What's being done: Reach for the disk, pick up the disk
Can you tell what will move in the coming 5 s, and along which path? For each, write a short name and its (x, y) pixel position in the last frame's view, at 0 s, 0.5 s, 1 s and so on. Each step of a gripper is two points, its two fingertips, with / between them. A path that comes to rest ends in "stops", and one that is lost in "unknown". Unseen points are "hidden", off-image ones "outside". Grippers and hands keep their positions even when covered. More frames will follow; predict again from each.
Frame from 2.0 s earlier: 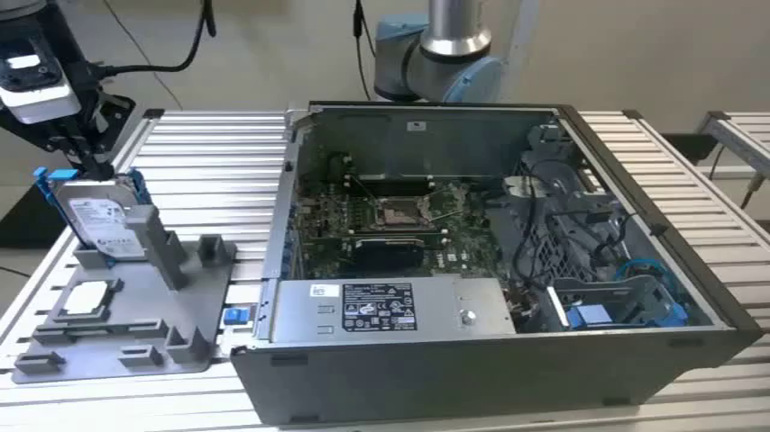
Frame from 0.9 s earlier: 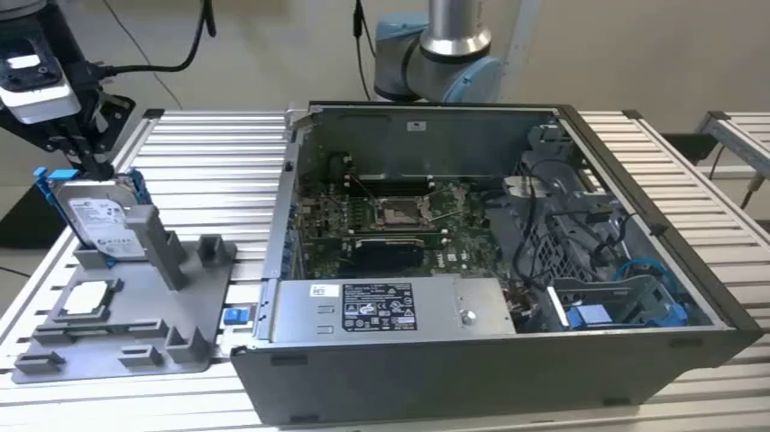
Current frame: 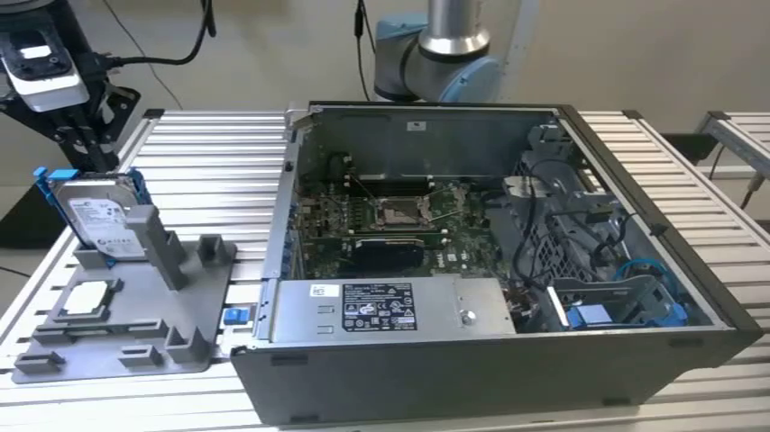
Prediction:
black robot gripper: (102, 173)/(112, 172) (94, 173)/(104, 172) (82, 172)/(92, 171) (65, 171)/(74, 170) (59, 170)/(69, 169) stops

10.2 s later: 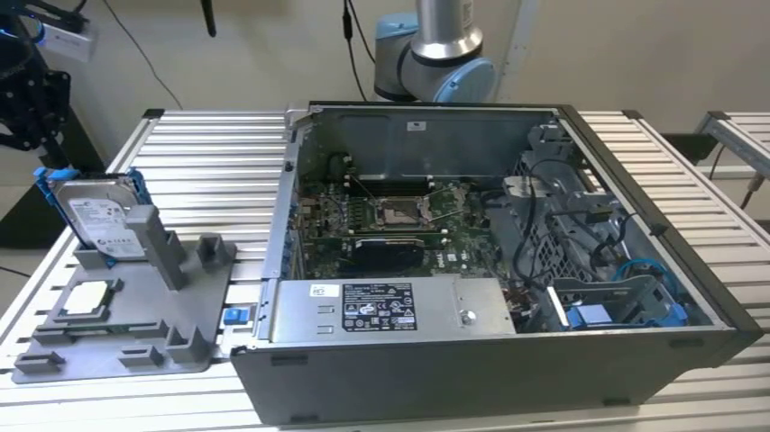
black robot gripper: (57, 169)/(67, 161) (56, 169)/(67, 160) (55, 170)/(67, 159) (53, 171)/(69, 158) (51, 173)/(70, 157) (49, 174)/(72, 157) (47, 176)/(75, 156) (45, 179)/(78, 154) (44, 182)/(81, 155) (49, 187)/(85, 159) (53, 192)/(89, 164)

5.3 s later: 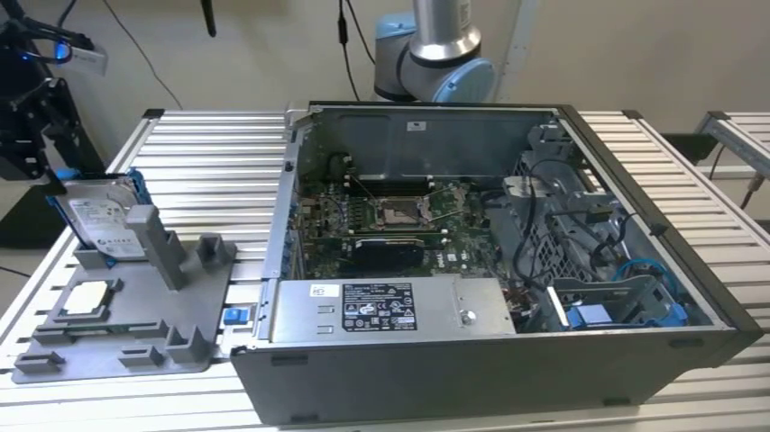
black robot gripper: (55, 194)/(91, 167) (61, 199)/(96, 172) (66, 205)/(100, 177) (71, 210)/(105, 182) (74, 214)/(107, 186) (78, 217)/(110, 190) (81, 221)/(113, 193) (84, 223)/(115, 196) (84, 223)/(115, 196) (84, 223)/(115, 196) (87, 222)/(111, 200)

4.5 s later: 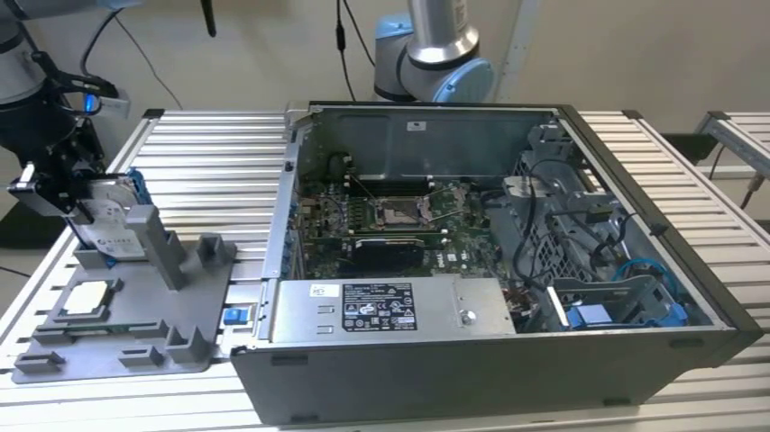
black robot gripper: (84, 223)/(115, 196) (87, 222)/(111, 200) (89, 220)/(106, 205) (91, 218)/(102, 208) (91, 218)/(102, 208) (91, 218)/(102, 208) (91, 219)/(101, 209) (89, 221)/(100, 210) (88, 218)/(98, 207) (86, 215)/(97, 204) (83, 211)/(94, 200)

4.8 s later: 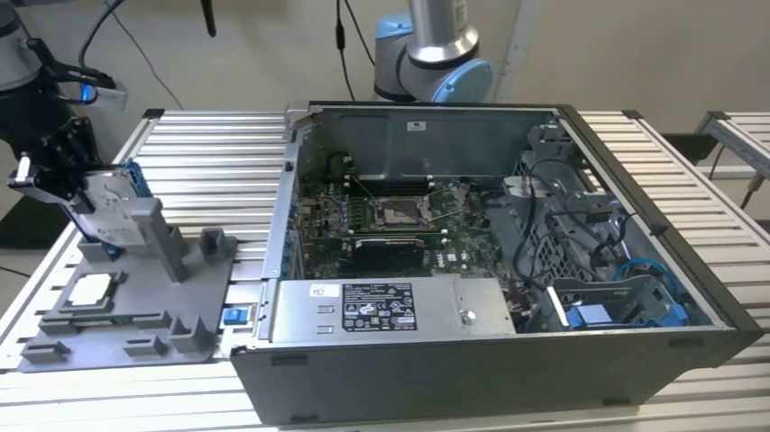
hard disk in blue caddy: (106, 206) (102, 200) (100, 195) (97, 191) (96, 187) (94, 183) (91, 178) (88, 172) (85, 165) (82, 157) (79, 151)
black robot gripper: (85, 214)/(96, 203) (80, 207)/(91, 196) (76, 201)/(87, 190) (73, 196)/(84, 185) (71, 192)/(81, 181) (68, 188)/(79, 177) (64, 183)/(75, 172) (60, 176)/(71, 166) (56, 170)/(67, 159) (51, 162)/(62, 151) (47, 156)/(58, 145)

